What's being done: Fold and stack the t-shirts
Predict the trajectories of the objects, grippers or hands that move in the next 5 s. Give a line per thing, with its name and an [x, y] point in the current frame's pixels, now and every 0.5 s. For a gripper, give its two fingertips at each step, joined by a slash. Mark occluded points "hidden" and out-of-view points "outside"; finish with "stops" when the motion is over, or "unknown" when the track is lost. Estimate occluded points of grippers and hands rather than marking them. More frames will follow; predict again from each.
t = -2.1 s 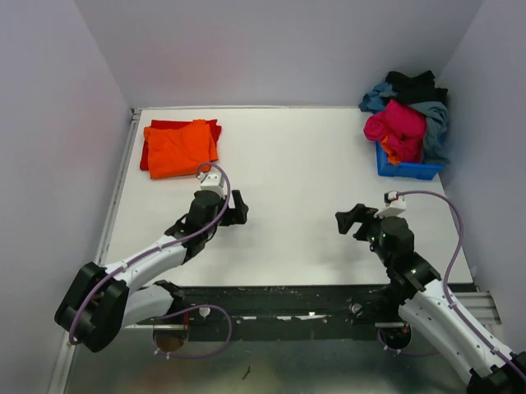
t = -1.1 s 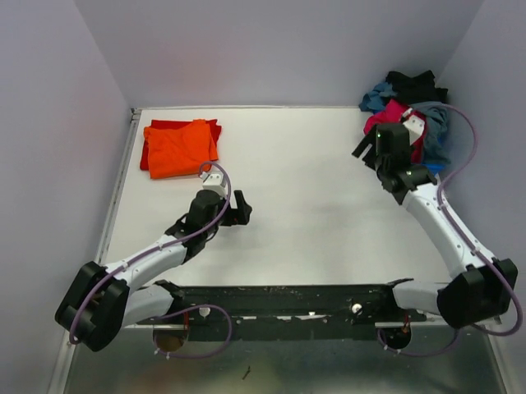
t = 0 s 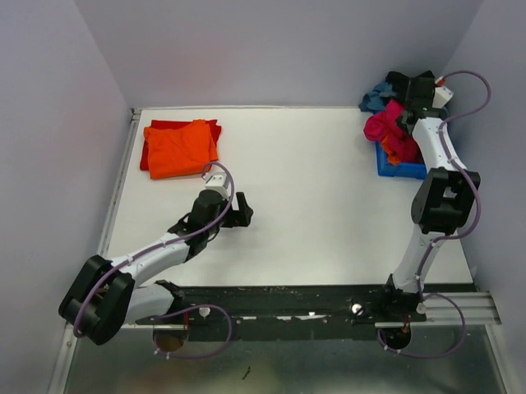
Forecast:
magenta t-shirt: [398, 130] [398, 130] [398, 130] [402, 128] [412, 131] [362, 151] [323, 193] [309, 211] [308, 212] [304, 213] [299, 212]
crumpled orange t-shirt: [393, 152] [393, 152] [393, 152] [396, 154] [419, 154] [358, 182] [289, 236] [288, 251] [288, 251] [286, 245] [296, 213]
black t-shirt: [416, 89] [416, 89] [416, 89] [414, 90] [413, 94] hidden [413, 105] stops
robot's left gripper: [228, 210]/[253, 211] [228, 210]/[253, 210] [229, 209]/[254, 210] [229, 209]/[254, 210] [229, 209]/[254, 210] [230, 206]/[254, 207] [234, 207]/[258, 210] [233, 203]/[258, 203] [234, 200]/[260, 199] [234, 203]/[259, 203] [251, 206]/[251, 206]
robot's right gripper: [406, 126]/[406, 126] [418, 107]/[425, 113] [404, 126]/[407, 128] [417, 114]/[417, 114] [424, 81]/[424, 81] [379, 65]/[379, 65] [345, 136]/[362, 142] [309, 212]/[330, 211] [286, 261]/[311, 253] [296, 257]/[296, 257] [309, 184]/[309, 184]

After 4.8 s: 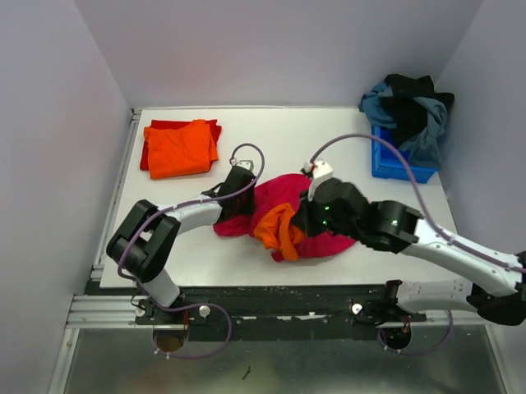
magenta t-shirt: [292, 216] [312, 204] [298, 199] [294, 199] [292, 199] [288, 200] [287, 200] [284, 201] [292, 210] [298, 215] [298, 215]
crumpled orange t-shirt: [281, 231] [327, 175] [397, 126] [417, 117] [410, 130] stops
robot's left gripper: [246, 207]/[254, 207] [247, 211]/[247, 211] [230, 217]/[230, 217] [228, 211]/[228, 211] [228, 210]/[228, 210] [220, 212]/[220, 212] [219, 213]/[219, 213] [225, 219]/[225, 219] [246, 257]/[266, 254] [234, 192]/[260, 188] [255, 173]/[275, 170]
robot's right gripper: [292, 219]/[292, 219] [361, 122]/[361, 122] [437, 51]/[437, 51] [466, 29]/[466, 29] [403, 103]/[421, 123] [342, 165]/[362, 174] [335, 200]/[348, 205] [344, 176]/[344, 176] [339, 116]/[357, 124] [339, 182]/[354, 188] [340, 206]/[351, 211]

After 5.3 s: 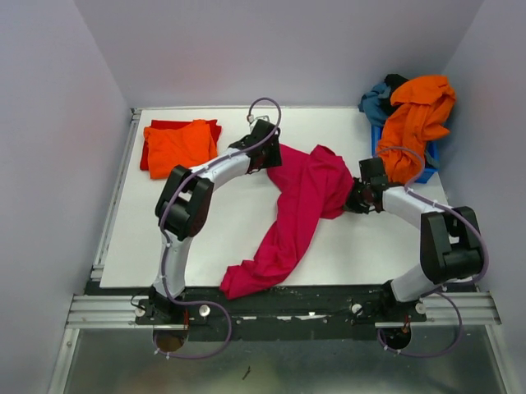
magenta t-shirt: [298, 215] [299, 203] [300, 185] [296, 156] [284, 166] [275, 203] [287, 203] [292, 182] stops
robot's left gripper: [260, 164]/[278, 161] [266, 163]/[266, 163] [217, 162]/[217, 162] [202, 111]/[202, 111] [137, 112]/[137, 112] [155, 104]/[155, 104] [207, 118]/[207, 118] [201, 142]/[224, 133] [207, 209]/[226, 203] [213, 227]/[229, 222] [226, 236]/[242, 232]
robot's right gripper: [345, 208]/[345, 208] [361, 187]/[361, 187] [376, 143]/[376, 143] [392, 112]/[392, 112] [423, 130]/[423, 130] [400, 118]/[400, 118] [370, 108]/[370, 108] [356, 147]/[376, 157] [366, 220]/[370, 222] [354, 228]/[360, 232] [379, 216]/[379, 216]

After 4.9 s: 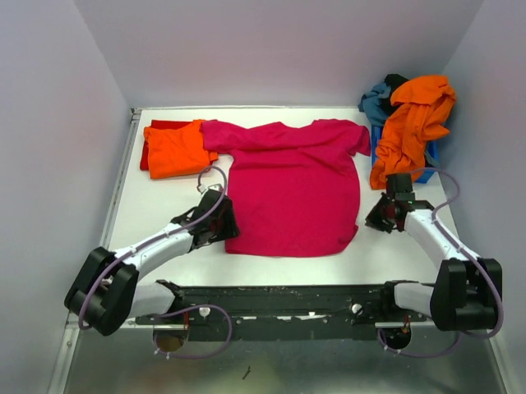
magenta t-shirt: [292, 182] [296, 182] [305, 184] [309, 185] [309, 185] [309, 185] [307, 186] [289, 194] [283, 196] [281, 186] [283, 183]
robot's left gripper: [223, 236]/[240, 232] [250, 243]/[250, 243] [327, 251]/[349, 258] [251, 200]/[273, 199] [208, 179]/[225, 172] [210, 177]/[222, 172] [208, 174]/[208, 174] [186, 178]/[186, 178] [178, 183]/[178, 183] [197, 204]/[197, 204] [210, 201]/[210, 201]
robot's right gripper: [369, 223]/[369, 223] [376, 196]/[386, 205] [360, 202]/[373, 209] [333, 226]/[344, 230] [330, 237]/[341, 240] [332, 236]/[344, 239] [335, 238]/[346, 243] [332, 249]/[346, 254] [337, 256]/[339, 257] [350, 186]/[351, 186] [357, 194]/[369, 199]

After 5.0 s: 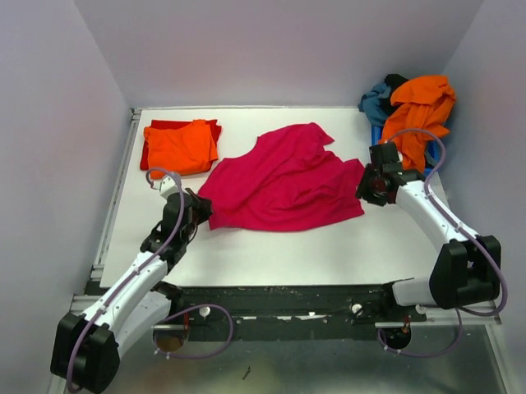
magenta t-shirt: [283, 183] [283, 183] [284, 179] [290, 157] [288, 131] [271, 168] [293, 148] [278, 76] [289, 147] [286, 170] [289, 171]
robot's left gripper: [209, 201]/[209, 201] [205, 198]/[205, 198] [204, 196]/[204, 196] [196, 133]/[196, 133] [141, 64]/[141, 64] outside [207, 0]/[207, 0] [210, 20]/[210, 20] [212, 154]/[212, 154] [210, 205]/[210, 205] [209, 221]/[209, 221]
robot's right gripper: [358, 196]/[369, 201] [358, 209]/[367, 213] [361, 212]/[361, 212] [390, 141]/[390, 141] [447, 100]/[447, 100] [457, 80]/[457, 80] [407, 57]/[407, 57] [392, 88]/[392, 88] [368, 187]/[368, 187] [377, 226]/[377, 226] [383, 230]/[383, 230]

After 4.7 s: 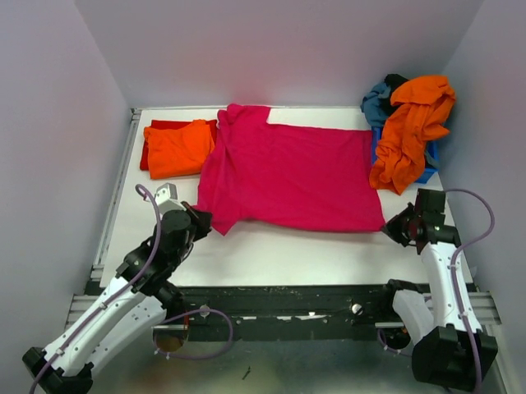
magenta t-shirt: [287, 172] [291, 171] [294, 167] [294, 163] [292, 162] stops
robot's left gripper: [210, 214]/[210, 214] [211, 211]/[211, 211] [211, 171]/[211, 171] [229, 140]/[229, 140] [230, 136]/[230, 136] [231, 133]/[231, 133] [220, 119]/[244, 114] [190, 149]/[201, 142] [200, 131]/[200, 131] [196, 144]/[196, 144] [188, 137]/[188, 137]
robot's right gripper: [384, 229]/[384, 229] [378, 228]/[378, 228] [382, 200]/[382, 200] [383, 194]/[383, 194] [383, 190]/[383, 190] [384, 184]/[384, 184] [381, 181]/[389, 192] [370, 208]/[375, 215] [370, 208]/[375, 214] [372, 211]/[377, 217] [374, 210]/[380, 218]

